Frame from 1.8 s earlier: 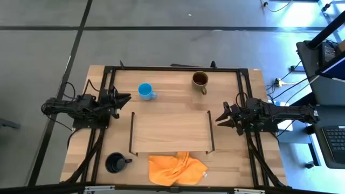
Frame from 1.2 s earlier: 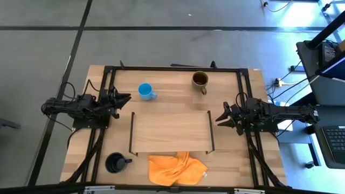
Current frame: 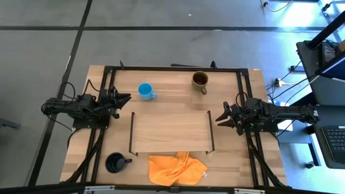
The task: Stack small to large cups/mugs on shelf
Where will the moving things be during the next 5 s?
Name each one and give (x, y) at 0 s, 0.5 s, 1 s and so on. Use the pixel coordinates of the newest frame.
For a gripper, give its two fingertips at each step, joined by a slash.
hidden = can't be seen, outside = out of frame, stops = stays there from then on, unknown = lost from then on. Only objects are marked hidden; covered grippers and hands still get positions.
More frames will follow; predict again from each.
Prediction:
robot's left gripper: (131, 95)/(131, 97) (131, 95)/(131, 97) (131, 94)/(131, 97) (129, 95)/(129, 96) (127, 92)/(126, 94) (127, 91)/(126, 92) (127, 96)/(128, 99) (128, 96)/(129, 98) (134, 80)/(137, 82) (139, 85)/(141, 87) (141, 84)/(143, 86)
robot's right gripper: (218, 125)/(216, 121) (215, 118)/(214, 115) stops

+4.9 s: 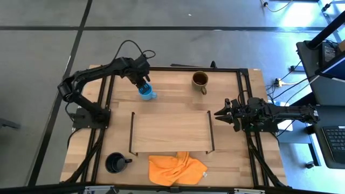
small light blue mug: (146, 92) (146, 92) (146, 92) (144, 93) (147, 79) (147, 107) (144, 123) (141, 134) (142, 134) stops
robot's left gripper: (142, 83)/(143, 85) (141, 85)/(143, 86) (141, 85)/(142, 87) (141, 85)/(141, 85) (143, 72)/(143, 72) (147, 98)/(147, 98) (145, 114)/(145, 114) (141, 125)/(141, 125) (143, 126)/(143, 126) (145, 124)/(145, 126) (148, 125)/(147, 127)

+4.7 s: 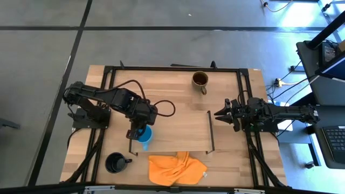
robot's left gripper: (146, 124)/(145, 126) (148, 125)/(147, 127) (149, 126)/(148, 128) (147, 119)/(147, 120) (142, 119)/(142, 120) (144, 123)/(144, 123) (147, 125)/(147, 125) (149, 121)/(149, 121) (150, 113)/(150, 115) (141, 99)/(141, 103) (125, 113)/(126, 116)

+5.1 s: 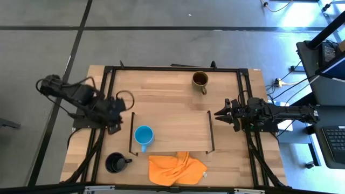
large dark navy mug: (116, 163) (116, 163) (116, 163) (116, 163) (116, 163) (116, 163) (116, 162) (114, 158) (109, 145) (106, 132) (115, 119)
robot's left gripper: (122, 120)/(123, 124) (111, 137)/(111, 141) (109, 148)/(109, 153) (112, 152)/(113, 158) (113, 151)/(115, 156) (113, 151)/(115, 156) (113, 152)/(113, 154) (115, 152)/(116, 152) (107, 143)/(107, 143) (101, 126)/(101, 126) (110, 117)/(110, 117)

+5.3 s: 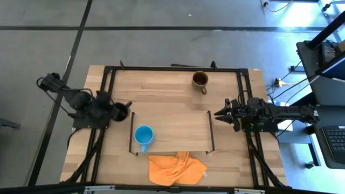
large dark navy mug: (120, 112) (128, 101) (136, 90) (145, 84) (157, 83) (164, 93) (167, 105) (167, 114) (167, 118) (166, 120) (168, 123)
robot's left gripper: (113, 108)/(114, 108) (117, 92)/(118, 92) (131, 83)/(131, 84) (143, 77)/(143, 77) (158, 73)/(158, 73) (166, 84)/(166, 85) (169, 95)/(168, 96) (170, 105)/(169, 105) (170, 108)/(169, 109) (170, 110)/(169, 111) (172, 115)/(172, 115)
robot's right gripper: (215, 118)/(214, 115) (215, 118)/(214, 115) (215, 118)/(214, 115) (215, 118)/(214, 115) (215, 118)/(214, 115) (215, 118)/(214, 115) (215, 118)/(214, 115) (215, 118)/(214, 115) (215, 102)/(215, 99) (221, 95)/(220, 91) (206, 93)/(207, 89)

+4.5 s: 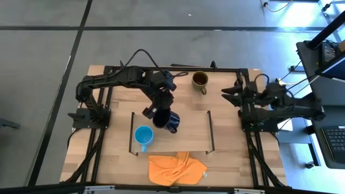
large dark navy mug: (166, 120) (168, 123) (169, 128) (171, 129) (173, 129) (172, 130) (171, 130) (172, 131) (172, 131) (171, 129) (170, 128)
robot's left gripper: (170, 110)/(169, 111) (172, 115)/(172, 115) (173, 119)/(173, 119) (177, 121)/(176, 121) (177, 120)/(176, 121) (175, 121)/(174, 122) (176, 121)/(175, 122) (177, 121)/(177, 122) (177, 122)/(177, 122) (178, 120)/(176, 121) (177, 123)/(176, 123)
robot's right gripper: (221, 95)/(220, 91) (206, 93)/(207, 89) (195, 98)/(194, 94) (192, 98)/(192, 96) (191, 102)/(191, 101) (184, 110)/(184, 110) (186, 120)/(186, 120) (184, 127)/(184, 127) stops

